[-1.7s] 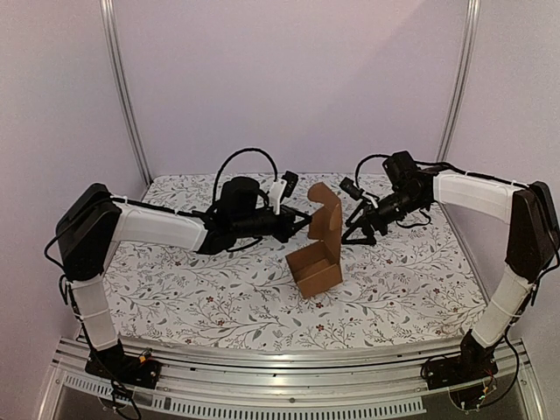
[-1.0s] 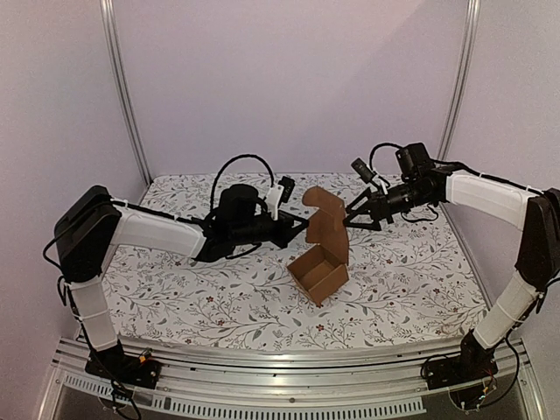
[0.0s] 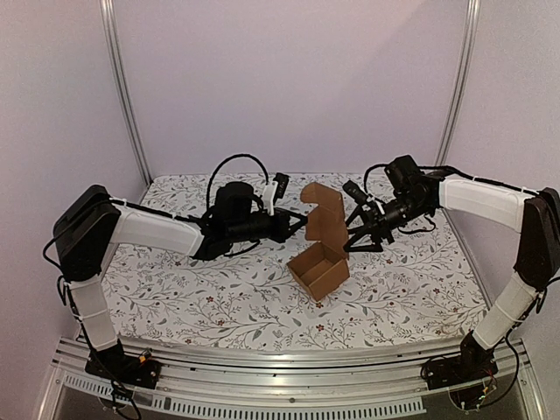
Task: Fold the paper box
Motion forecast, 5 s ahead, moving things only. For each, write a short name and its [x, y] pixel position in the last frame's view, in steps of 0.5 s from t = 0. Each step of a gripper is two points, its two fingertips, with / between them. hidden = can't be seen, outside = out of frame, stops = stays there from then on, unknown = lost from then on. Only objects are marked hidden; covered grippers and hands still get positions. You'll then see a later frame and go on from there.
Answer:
brown paper box: [323, 247] [324, 247] [326, 245] [324, 247] [316, 256] [313, 267] [308, 272] [305, 274] [303, 274] [296, 275] [291, 278]
robot's left gripper: [305, 219]/[305, 219] [306, 220]/[306, 220] [306, 221]/[306, 221] [304, 224]/[304, 224] [306, 234]/[306, 234] [301, 245]/[301, 245] [290, 255]/[290, 255] [288, 254]/[288, 254] [284, 257]/[285, 257] [271, 262]/[275, 264] [236, 267]/[244, 269]
robot's right gripper: [345, 249]/[340, 233] [350, 246]/[343, 231] [341, 237]/[340, 225] [341, 241]/[343, 231] [335, 255]/[336, 244] [333, 268]/[334, 254] [333, 277]/[332, 260] [324, 283]/[320, 263] [313, 276]/[310, 258] [305, 287]/[301, 270] [303, 293]/[300, 277]

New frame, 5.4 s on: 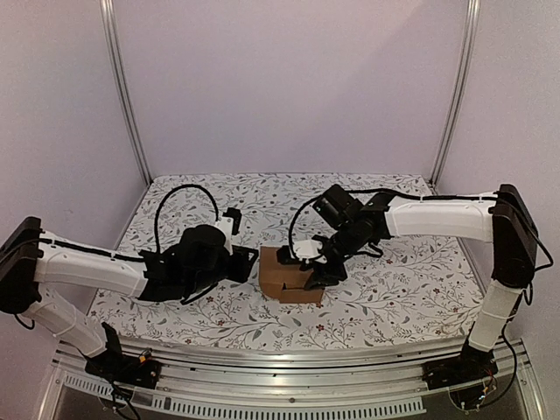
brown paper box: [291, 276] [291, 275] [291, 278] [293, 280] [295, 280] stops
robot's left gripper: [247, 251]/[257, 253] [241, 243]/[255, 245] [258, 256]/[271, 257] [262, 266]/[273, 268] [286, 223]/[299, 229] [289, 256]/[298, 262] [287, 257]/[296, 263] [278, 219]/[288, 226] [246, 273]/[255, 287] [254, 283]/[262, 296] [263, 278]/[267, 284]
robot's right gripper: [306, 289]/[302, 271] [317, 286]/[314, 262] [315, 294]/[313, 273] [319, 290]/[315, 272] [324, 291]/[318, 272] [332, 286]/[327, 265] [332, 290]/[327, 269] [341, 290]/[337, 271] [340, 282]/[335, 261] [332, 288]/[326, 266] [329, 290]/[324, 269]

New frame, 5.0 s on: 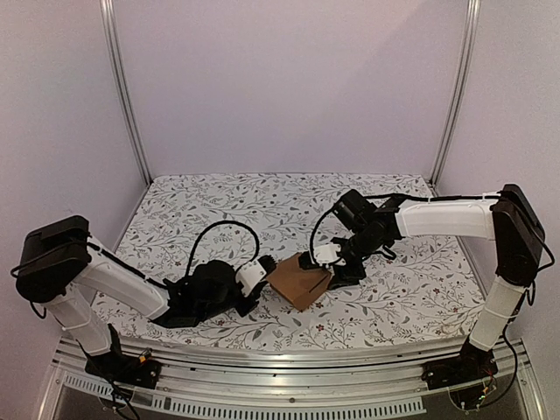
brown paper box: [299, 281] [297, 281] [297, 281] [297, 280] [297, 279] [296, 280] [297, 283] [296, 290] [295, 295] stops
robot's left gripper: [263, 278]/[267, 283] [247, 280]/[256, 291] [251, 268]/[263, 280] [252, 269]/[260, 278] [263, 272]/[264, 274] [263, 281]/[264, 282] [265, 286]/[266, 286] [268, 299]/[271, 300] [264, 301]/[269, 304] [244, 307]/[254, 316] [242, 306]/[252, 317]
robot's right gripper: [329, 289]/[324, 269] [328, 289]/[323, 269] [327, 289]/[322, 268] [326, 288]/[321, 269] [325, 287]/[321, 268] [325, 287]/[321, 268] [325, 288]/[322, 268] [323, 292]/[318, 272] [322, 304]/[313, 281] [316, 319]/[303, 296] [308, 317]/[300, 302]

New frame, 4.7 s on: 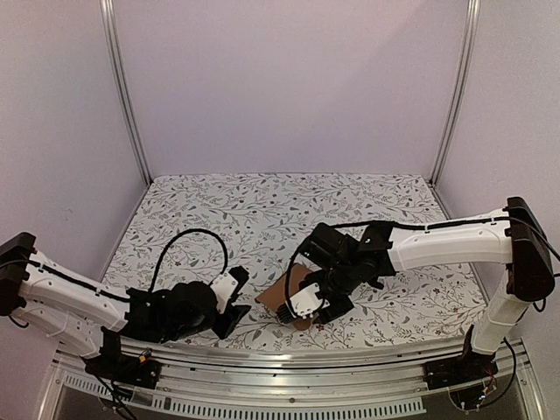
brown paper box: [293, 296] [294, 293] [293, 291] [291, 289] [289, 286] [289, 284] [289, 284] [290, 283] [288, 280] [286, 276] [281, 273]
robot's left gripper: [239, 298]/[250, 309] [248, 306]/[257, 317] [251, 301]/[261, 313] [272, 309]/[285, 319] [266, 309]/[278, 319] [215, 284]/[237, 297] [237, 290]/[253, 306] [262, 282]/[272, 293] [261, 282]/[269, 290] [258, 280]/[268, 289] [250, 276]/[263, 287]
robot's right gripper: [314, 322]/[302, 302] [304, 313]/[299, 300] [304, 313]/[298, 297] [304, 311]/[300, 296] [302, 304]/[300, 289] [304, 306]/[300, 288] [304, 310]/[297, 290] [298, 307]/[291, 287] [295, 302]/[290, 288] [293, 295]/[292, 288] [294, 279]/[294, 276]

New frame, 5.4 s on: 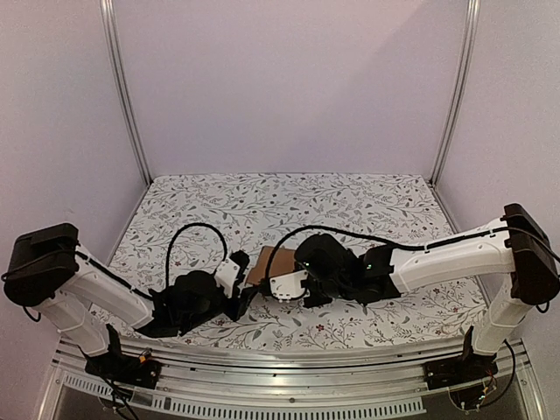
robot's left gripper: [245, 278]/[259, 289] [226, 269]/[244, 281] [224, 246]/[239, 244] [243, 275]/[256, 272] [253, 283]/[260, 280] [253, 286]/[261, 283] [259, 291]/[268, 287] [262, 293]/[269, 289] [262, 292]/[269, 288] [260, 291]/[267, 285] [268, 289]/[273, 284]
robot's right gripper: [293, 280]/[293, 276] [298, 290]/[297, 281] [322, 272]/[324, 254] [322, 279]/[330, 269] [307, 289]/[317, 288] [301, 287]/[311, 286] [299, 288]/[307, 289] [299, 288]/[303, 289] [301, 286]/[303, 287] stops

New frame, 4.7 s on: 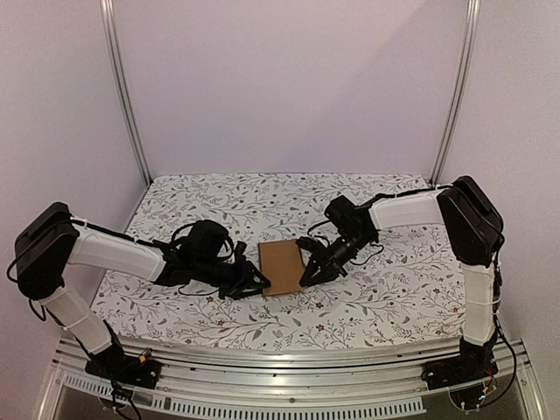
brown paper box: [282, 268] [284, 266] [287, 265] [289, 264] [292, 264] [294, 262] [296, 255] [295, 255] [294, 255] [295, 255] [293, 249]
robot's left gripper: [263, 291]/[270, 285] [272, 286]/[274, 285] [276, 284]/[277, 283] [280, 283]/[281, 281] [278, 287]/[279, 284] [279, 290]/[280, 284] [274, 265]/[280, 255] [234, 242]/[252, 245] [255, 250]/[274, 252] [260, 263]/[277, 266] [260, 241]/[277, 246]
robot's right gripper: [302, 284]/[304, 285] [303, 283]/[305, 285] [303, 279]/[308, 285] [305, 278]/[307, 281] [308, 276]/[309, 277] [307, 273]/[310, 278] [314, 265]/[321, 276] [340, 244]/[348, 247] [338, 222]/[347, 214] [318, 246]/[326, 244] [323, 267]/[330, 268]

